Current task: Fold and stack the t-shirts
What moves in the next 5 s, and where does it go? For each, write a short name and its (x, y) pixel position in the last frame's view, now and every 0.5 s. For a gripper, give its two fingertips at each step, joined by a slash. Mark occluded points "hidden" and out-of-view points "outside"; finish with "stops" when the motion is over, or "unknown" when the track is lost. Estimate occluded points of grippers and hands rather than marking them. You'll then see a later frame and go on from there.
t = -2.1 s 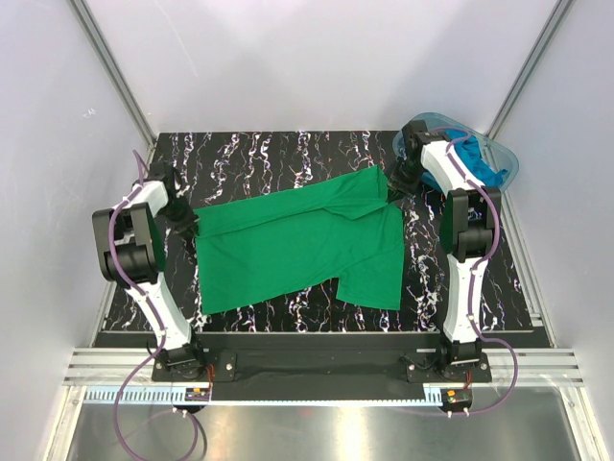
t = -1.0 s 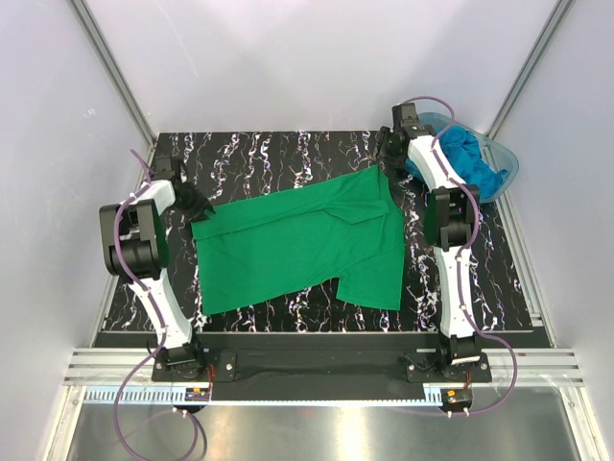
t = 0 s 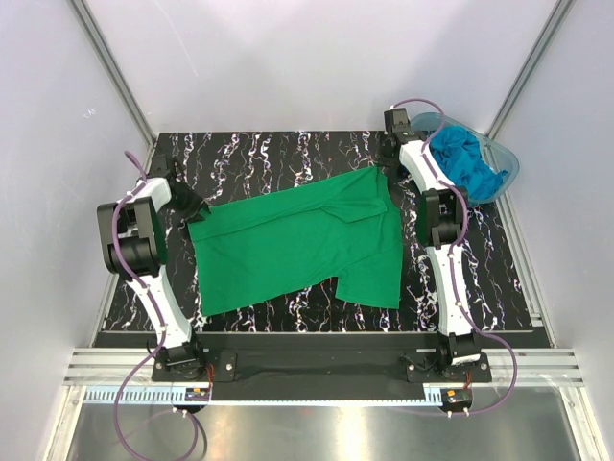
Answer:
robot's left gripper: (203, 219)/(208, 213) (198, 220)/(209, 209) (254, 192)/(265, 186) (301, 201)/(311, 198) (303, 195)/(313, 192) (299, 197)/(309, 193) (300, 209)/(310, 207) (296, 217)/(306, 215) stops
robot's right gripper: (378, 165)/(378, 165) (373, 155)/(390, 160) (370, 206)/(379, 208) (373, 210)/(386, 211) (376, 209)/(385, 211) (379, 200)/(379, 200) (365, 188)/(365, 188) (361, 170)/(361, 170) (361, 162)/(368, 171) (351, 205)/(351, 206) (343, 212)/(345, 213)

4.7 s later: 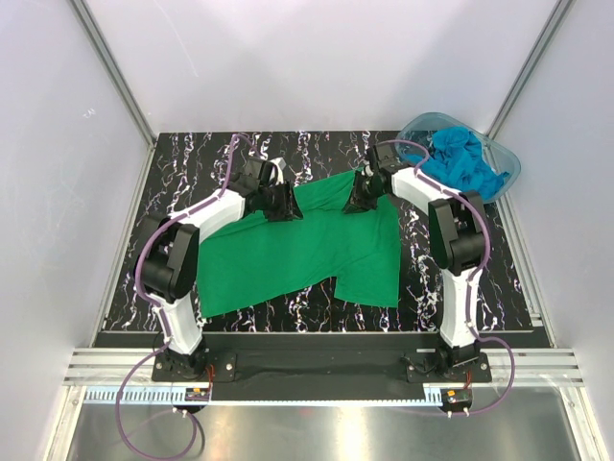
robot's left gripper: (293, 219)/(302, 217) (292, 218)/(301, 216) (286, 219)/(295, 217) (287, 222)/(296, 219) (288, 223)/(297, 220) (288, 223)/(297, 220) (290, 219)/(299, 216) (304, 209)/(314, 206) (334, 205)/(342, 200) (332, 212)/(339, 207) (329, 217)/(336, 212)
robot's right gripper: (345, 212)/(345, 212) (341, 212)/(345, 214) (338, 206)/(342, 207) (335, 202)/(340, 204) (336, 203)/(337, 204) (337, 213)/(337, 213) (337, 223)/(337, 223) (352, 209)/(360, 213) (376, 179)/(385, 184) (368, 187)/(377, 191) (367, 185)/(376, 190)

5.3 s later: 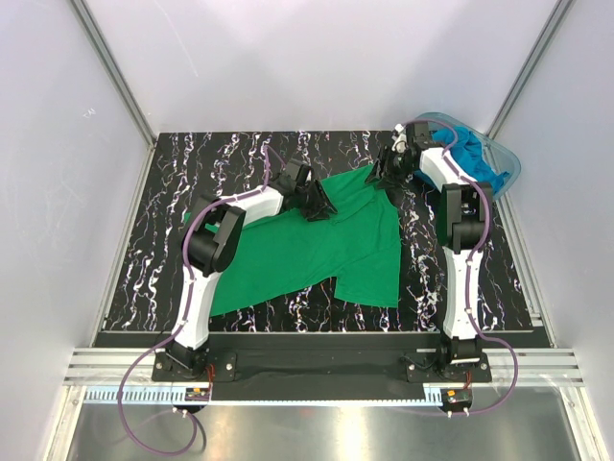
robot's left gripper: (329, 217)/(336, 213) (329, 217)/(337, 212) (329, 217)/(337, 212) (329, 217)/(337, 212) (324, 220)/(334, 217) (328, 217)/(337, 217) (328, 219)/(336, 220) (328, 222)/(336, 224) (333, 221)/(333, 221) (333, 222)/(333, 222) (327, 223)/(327, 223)
robot's right gripper: (367, 183)/(377, 187) (366, 191)/(373, 195) (369, 189)/(376, 193) (372, 192)/(372, 192) (372, 198)/(372, 198) (373, 199)/(373, 199) (374, 199)/(374, 199) (374, 202)/(374, 202) (375, 198)/(375, 198) (378, 206)/(378, 206) (381, 219)/(381, 219)

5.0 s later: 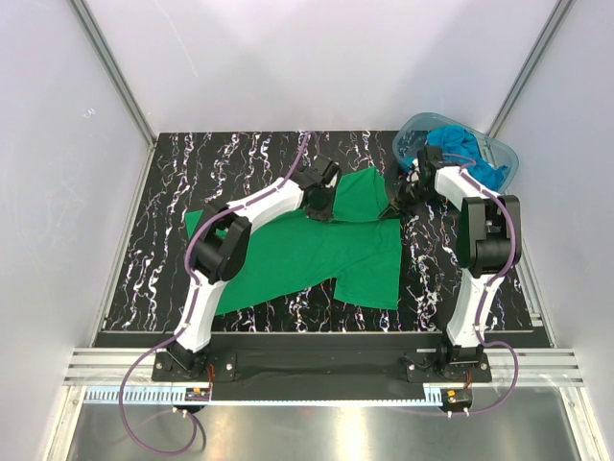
green t-shirt: (300, 243) (300, 244) (300, 244) (300, 244) (300, 240) (300, 234) stops
robot's left gripper: (328, 222)/(328, 222) (324, 228)/(327, 228) (300, 201)/(309, 201) (223, 218)/(232, 213) (208, 230)/(215, 224) (202, 218)/(211, 210) (198, 199)/(212, 190) (217, 271)/(229, 265) (213, 286)/(225, 279) (196, 285)/(211, 275) (191, 289)/(207, 278)
robot's right gripper: (381, 218)/(381, 218) (383, 229)/(383, 229) (380, 197)/(389, 201) (359, 171)/(369, 174) (364, 180)/(373, 181) (354, 168)/(371, 170) (351, 161)/(379, 166) (380, 269)/(395, 274) (392, 290)/(402, 299) (390, 288)/(397, 296) (390, 291)/(390, 291)

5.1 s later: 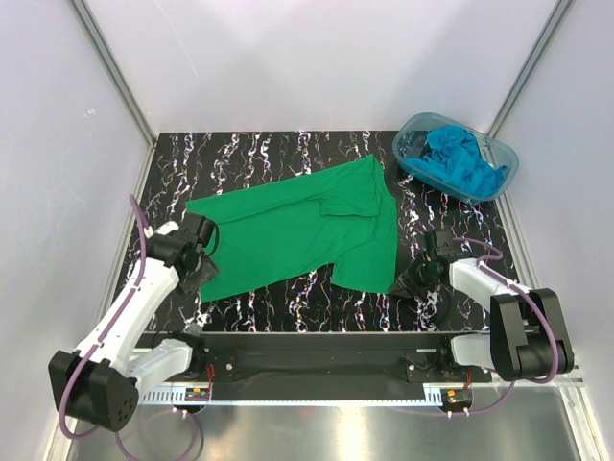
green t-shirt: (299, 230) (299, 230) (299, 230) (299, 230) (300, 231) (300, 232) (300, 232) (300, 230) (299, 222) (298, 216) (298, 214)
robot's left gripper: (191, 290)/(207, 278) (194, 310)/(206, 298) (199, 306)/(208, 295) (200, 303)/(208, 294) (201, 304)/(205, 300) (203, 302)/(203, 302) (201, 303)/(201, 303) (197, 293)/(197, 293) (194, 265)/(194, 265) (193, 251)/(193, 251) (192, 246)/(192, 246)
robot's right gripper: (390, 291)/(390, 291) (394, 288)/(394, 288) (394, 288)/(394, 288) (394, 288)/(394, 288) (394, 287)/(394, 287) (397, 282)/(397, 282) (402, 288)/(402, 288) (403, 263)/(403, 263) (394, 222)/(394, 222) (385, 193)/(385, 193) (380, 183)/(380, 183)

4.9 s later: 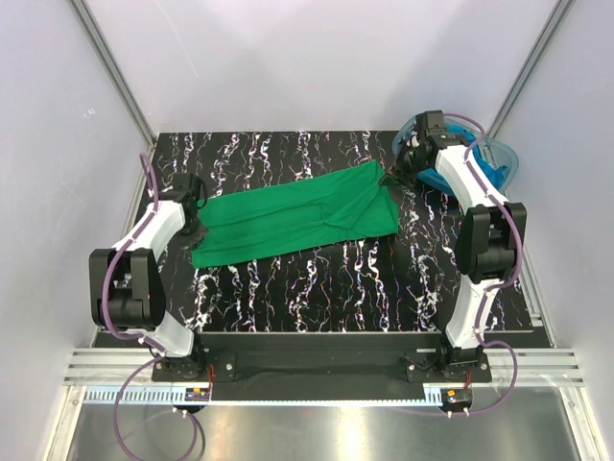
robot's left gripper: (193, 247)/(193, 247) (191, 238)/(191, 238) (192, 235)/(192, 235) (191, 235)/(191, 235) (190, 234)/(190, 234) (190, 233)/(190, 233) (189, 231)/(192, 230) (182, 233)/(196, 224) (192, 235)/(204, 228) (212, 237)/(224, 231) (217, 240)/(228, 234)
robot's right gripper: (380, 184)/(380, 184) (378, 176)/(378, 176) (375, 177)/(375, 177) (372, 174)/(372, 174) (370, 171)/(370, 171) (369, 167)/(369, 167) (368, 169)/(368, 169) (365, 171)/(365, 171) (359, 162)/(362, 165) (358, 177)/(370, 186) (346, 192)/(354, 199)

